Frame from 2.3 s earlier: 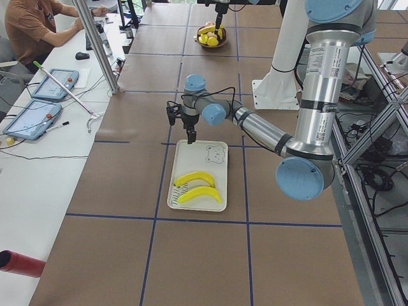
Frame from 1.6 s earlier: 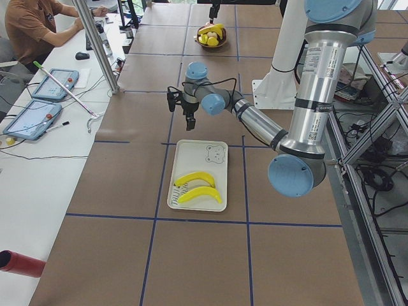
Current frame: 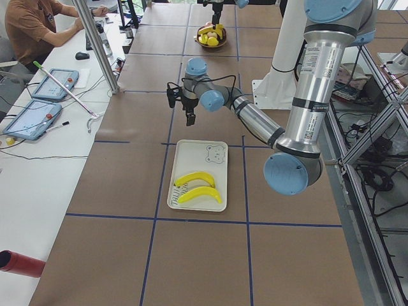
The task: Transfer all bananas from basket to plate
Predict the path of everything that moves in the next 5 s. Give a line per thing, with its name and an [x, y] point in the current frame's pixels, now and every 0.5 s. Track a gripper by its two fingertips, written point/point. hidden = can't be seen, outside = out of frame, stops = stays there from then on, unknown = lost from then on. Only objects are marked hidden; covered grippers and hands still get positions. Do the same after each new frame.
spotted yellow banana: [210, 31] [210, 31] [210, 29] [208, 24] [206, 19] [205, 27] [205, 40] [207, 50] [209, 55] stops
robot's left gripper: [188, 126]/[185, 111] [188, 126]/[185, 111] [188, 127]/[185, 113] [188, 128]/[185, 114] [189, 128]/[185, 113] [188, 123]/[185, 109] [188, 106]/[185, 91] [197, 83]/[193, 67] [198, 67]/[194, 50] [200, 65]/[196, 48] [204, 66]/[200, 50]
robot's right gripper: [214, 30]/[218, 25] [213, 32]/[217, 27] [214, 32]/[216, 29] [213, 30]/[214, 28] [210, 22]/[212, 20] [200, 20]/[201, 19] [204, 38]/[204, 36] [213, 49]/[212, 48] [215, 55]/[214, 54] stops

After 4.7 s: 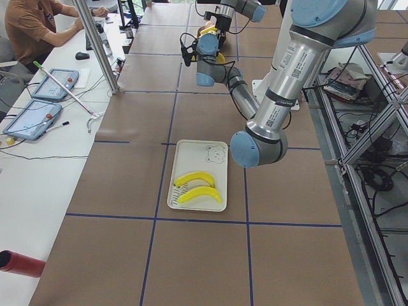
spotted yellow banana: [210, 57] [210, 58] [211, 58] [210, 60] [206, 76] [198, 102] [195, 125] [195, 146] [194, 161] stops
robot's left gripper: [202, 66]/[197, 49] [205, 66]/[200, 50] [204, 61]/[201, 54] [203, 62]/[201, 56] [196, 72]/[194, 66] [189, 110]/[188, 104] [190, 142]/[188, 136] [188, 160]/[186, 154] [188, 165]/[185, 157] [186, 162]/[184, 146] [185, 145]/[182, 128]
robot's right gripper: [215, 57]/[214, 56] [216, 57]/[214, 56] [218, 59]/[216, 58] [220, 56]/[217, 55] [219, 52]/[217, 51] [216, 51]/[214, 48] [215, 51]/[214, 48] [215, 51]/[214, 48] [215, 51]/[214, 48] [211, 47]/[211, 43] [210, 36]/[208, 30]

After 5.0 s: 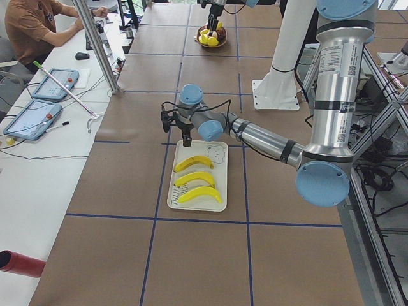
bright yellow banana: [212, 28] [212, 28] [212, 28] [212, 28] [212, 28] [212, 28] [212, 28] [210, 27] [209, 26] [203, 24] [198, 22]
robot's left gripper: [185, 146]/[182, 129] [186, 133]/[182, 117] [189, 130]/[185, 114] [189, 129]/[185, 113] [189, 129]/[185, 113] [189, 129]/[185, 113] [188, 129]/[185, 113] [189, 129]/[185, 112] [189, 129]/[185, 113] [188, 127]/[185, 111] [189, 119]/[185, 103]
robot's right gripper: [210, 37]/[208, 31] [211, 29]/[207, 20] [212, 24]/[206, 14] [213, 26]/[208, 16] [216, 29]/[211, 20] [220, 30]/[214, 22] [220, 31]/[215, 23] [219, 30]/[216, 26] [218, 27]/[215, 23] [214, 22]/[211, 19] [207, 26]/[205, 24]

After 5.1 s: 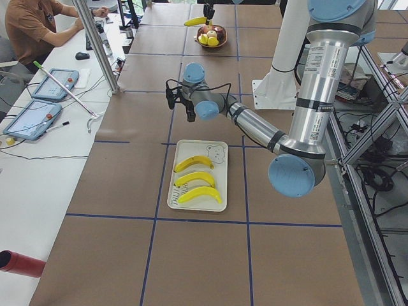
bright yellow banana: [196, 22] [201, 35] [205, 49] [208, 53] [210, 54] [210, 55] [210, 55] [210, 55] [207, 61] [201, 78] [197, 97]
robot's left gripper: [189, 116]/[185, 100] [191, 97]/[186, 81] [193, 79]/[187, 62] [194, 69]/[189, 52] [199, 64]/[193, 47] [204, 63]/[199, 47] [207, 63]/[202, 48] [205, 60]/[203, 52] [204, 61]/[202, 54] [199, 77]/[196, 70] [192, 104]/[190, 98]
robot's right gripper: [206, 29]/[204, 27] [206, 42]/[205, 42] [213, 55]/[211, 55] [216, 56]/[213, 57] [218, 57]/[216, 58] [218, 57]/[216, 58] [218, 57]/[216, 58] [219, 57]/[217, 59] [223, 51]/[219, 55] [222, 45]/[219, 47] [219, 43]/[217, 43]

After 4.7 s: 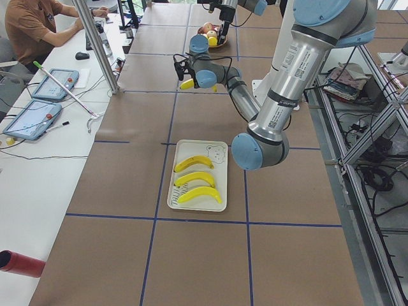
bright yellow banana: [198, 84] [196, 104] [195, 124] [194, 142] [198, 147] [199, 149] [199, 149] [199, 149] hidden hidden hidden
robot's left gripper: [196, 87]/[193, 81] [191, 113]/[189, 108] [189, 135]/[188, 130] [191, 146]/[190, 142] [195, 148]/[194, 144] [195, 146]/[194, 137] [186, 136]/[188, 125] [178, 144]/[182, 129] [177, 179]/[182, 160] [183, 204]/[187, 182] [191, 220]/[193, 196]
robot's right gripper: [221, 44]/[219, 45] [218, 43]/[217, 42] [218, 43]/[216, 42] [218, 43]/[216, 42] [218, 43]/[216, 43] [216, 42]/[214, 41] [207, 38]/[204, 32] [195, 22]/[192, 17] [199, 8]/[195, 5] [201, 6]/[199, 3] [202, 5]/[200, 1]

